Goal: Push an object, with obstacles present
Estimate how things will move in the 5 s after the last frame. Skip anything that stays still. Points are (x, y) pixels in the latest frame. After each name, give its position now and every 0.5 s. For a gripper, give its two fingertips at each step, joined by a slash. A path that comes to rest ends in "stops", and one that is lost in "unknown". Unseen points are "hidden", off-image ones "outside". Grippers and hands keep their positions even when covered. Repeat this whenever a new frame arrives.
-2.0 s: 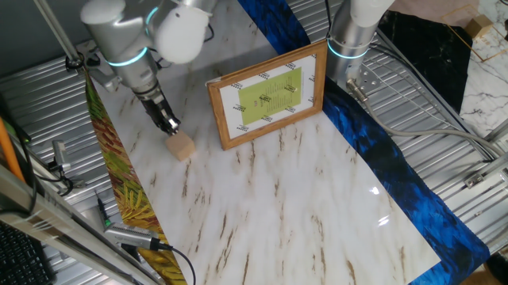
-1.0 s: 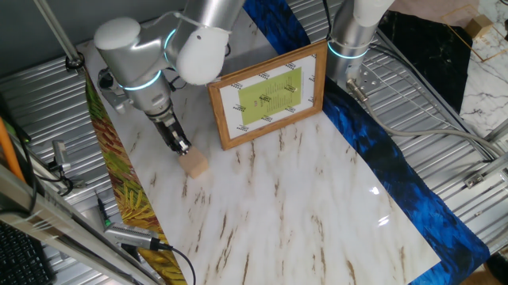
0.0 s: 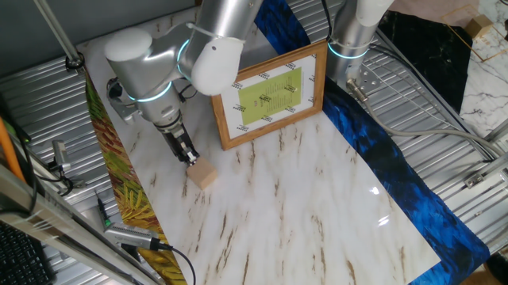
wooden cube: (202, 173) (202, 173) (202, 173) (202, 173) (207, 177) (211, 180) (215, 184) (234, 186) (245, 186) (249, 185) (250, 185)
gripper: (192, 167)/(192, 167) (192, 167)/(192, 167) (192, 167)/(192, 167) (192, 167)/(192, 167) (192, 167)/(192, 167) (192, 173)/(192, 173) (205, 186)/(205, 186) (220, 191)/(220, 191) (231, 192)/(231, 192) (236, 193)/(236, 193) (236, 193)/(236, 193)

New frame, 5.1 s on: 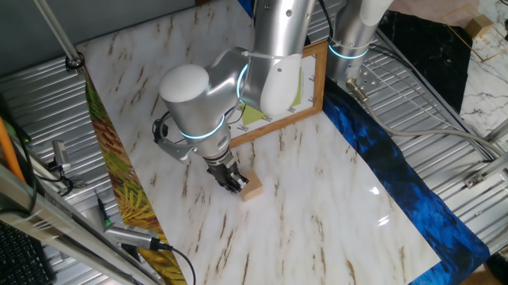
wooden cube: (250, 185) (250, 185) (250, 185) (250, 185) (250, 185) (255, 183) (268, 179) (275, 176) (275, 176) (275, 176) (279, 178)
gripper: (236, 193)/(236, 193) (236, 193)/(236, 193) (235, 193)/(235, 193) (235, 193)/(235, 193) (231, 189)/(231, 189) (241, 189)/(241, 189) (263, 186)/(263, 186) (264, 186)/(264, 186) (255, 184)/(255, 184) (259, 174)/(259, 174) (270, 170)/(270, 170)

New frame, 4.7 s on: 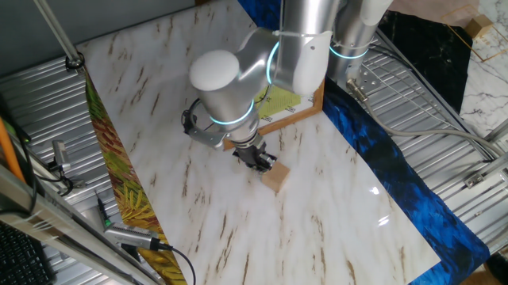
wooden cube: (275, 176) (281, 179) (284, 180) (289, 184) (292, 186) stops
gripper: (264, 171)/(264, 171) (271, 170)/(271, 170) (277, 171)/(277, 171) (279, 177)/(279, 177) (280, 181)/(280, 181) (280, 182)/(280, 182) (280, 181)/(280, 181) (280, 181)/(280, 181) (280, 182)/(280, 182) (280, 182)/(280, 182) (261, 178)/(261, 178)

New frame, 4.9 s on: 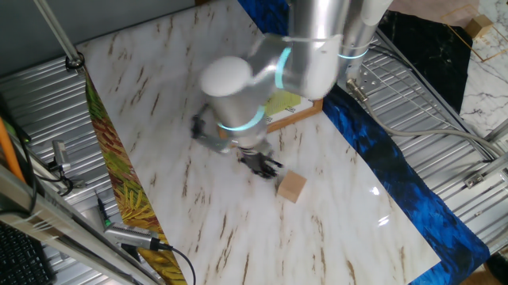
gripper: (261, 178)/(261, 178) (232, 179)/(232, 179) (234, 179)/(234, 179) (227, 177)/(227, 177) (196, 169)/(196, 169) (189, 166)/(189, 166) (189, 166)/(189, 166) (174, 149)/(174, 149) (172, 127)/(172, 127) stops

